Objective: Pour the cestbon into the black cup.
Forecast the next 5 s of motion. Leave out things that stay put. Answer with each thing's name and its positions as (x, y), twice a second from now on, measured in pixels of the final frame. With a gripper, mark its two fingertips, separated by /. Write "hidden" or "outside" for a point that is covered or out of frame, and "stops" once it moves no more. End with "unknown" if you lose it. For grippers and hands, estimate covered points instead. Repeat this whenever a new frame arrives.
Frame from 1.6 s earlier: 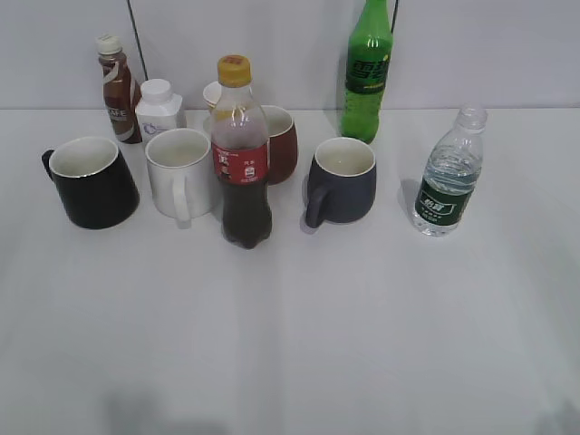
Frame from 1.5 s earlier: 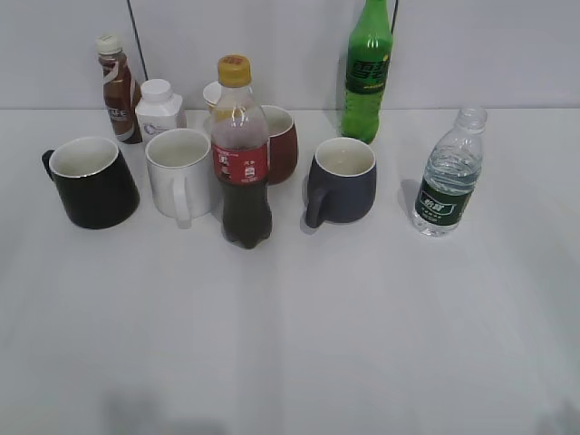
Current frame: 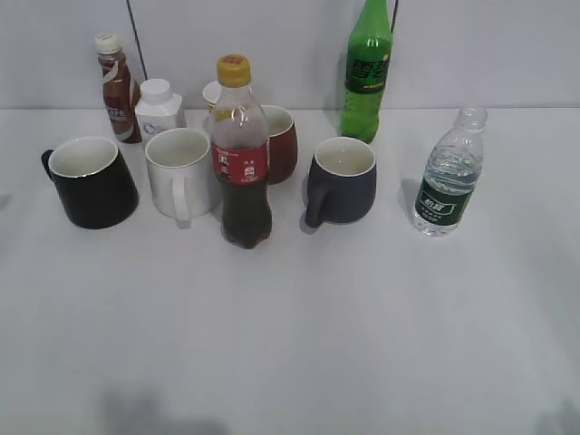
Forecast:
black mug: (92, 182) (92, 182) (92, 182) (92, 182) (100, 180) (100, 175) (91, 185) (85, 201) stops
robot's left gripper: outside outside (14, 152)/(37, 166) (29, 157)/(52, 170) (61, 149)/(80, 160) (72, 146)/(74, 147) (45, 163)/(47, 163) (35, 187)/(40, 188) (26, 176)/(47, 186) (35, 179)/(58, 189) (41, 173)/(61, 181)

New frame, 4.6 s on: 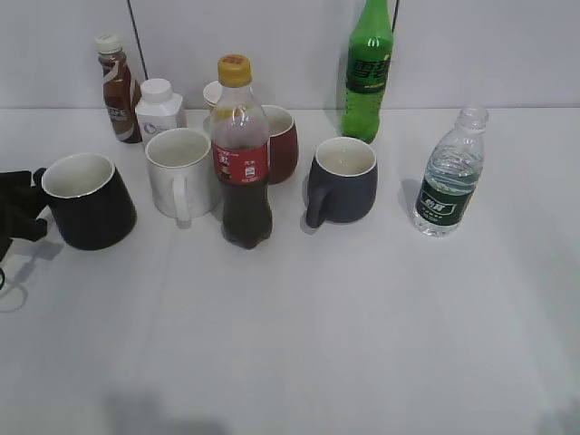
black mug: (87, 201) (87, 201) (80, 194) (60, 184) (59, 181) (84, 208) (82, 197) (177, 231) (230, 272) (266, 275) (281, 265)
clear water bottle with green label: (449, 174) (449, 174) (449, 174) (449, 174) (452, 174) (452, 173) (452, 168) (421, 152) (381, 164) (372, 160) (375, 144)
robot's left gripper: (34, 178)/(57, 188) (43, 174)/(61, 182) (46, 167)/(49, 168) (14, 154)/(18, 155) (15, 150)/(19, 151) (43, 186)/(47, 187) (31, 167)/(35, 168) (136, 198)/(140, 199) (188, 231)/(192, 233) (229, 225)/(233, 228) (240, 213)/(244, 216)
robot's right gripper: outside outside outside outside (476, 187)/(532, 177) (436, 190)/(486, 181) (428, 168)/(464, 160) (388, 158)/(425, 127) (349, 190)/(375, 143) (355, 193)/(369, 142) (361, 167)/(366, 114)

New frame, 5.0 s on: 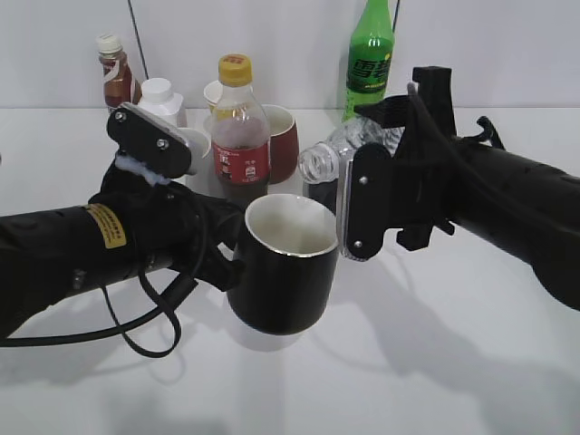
black mug: (282, 264) (282, 264) (282, 264) (243, 248) (156, 211) (77, 183) (90, 189) stops
clear water bottle with green label: (375, 142) (373, 141) (371, 143) (392, 151) (442, 141) (464, 148) (460, 165) (456, 177) stops
robot's left gripper: (240, 213)/(244, 216) (240, 213)/(244, 216) (240, 213)/(244, 216) (241, 208)/(244, 211) (116, 191)/(121, 192) outside/(5, 161) (43, 178)/(47, 178) (37, 197)/(51, 197) (19, 215)/(47, 216) (8, 231)/(50, 233) (4, 245)/(45, 238)
robot's right gripper: (362, 165)/(366, 112) (360, 156)/(358, 104) (361, 157)/(359, 105) (349, 207)/(367, 157) (408, 143)/(453, 124) (447, 141)/(491, 134) (438, 157)/(479, 153) (436, 170)/(477, 167) (433, 154)/(482, 150) (452, 96)/(508, 90) outside

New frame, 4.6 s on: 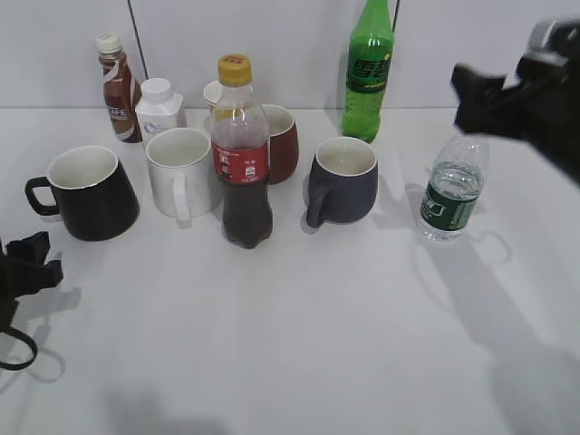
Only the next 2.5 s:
robot's left gripper: (7, 239)/(48, 238) outside/(28, 212) outside stops
robot's right gripper: (461, 78)/(519, 70) outside outside outside stops

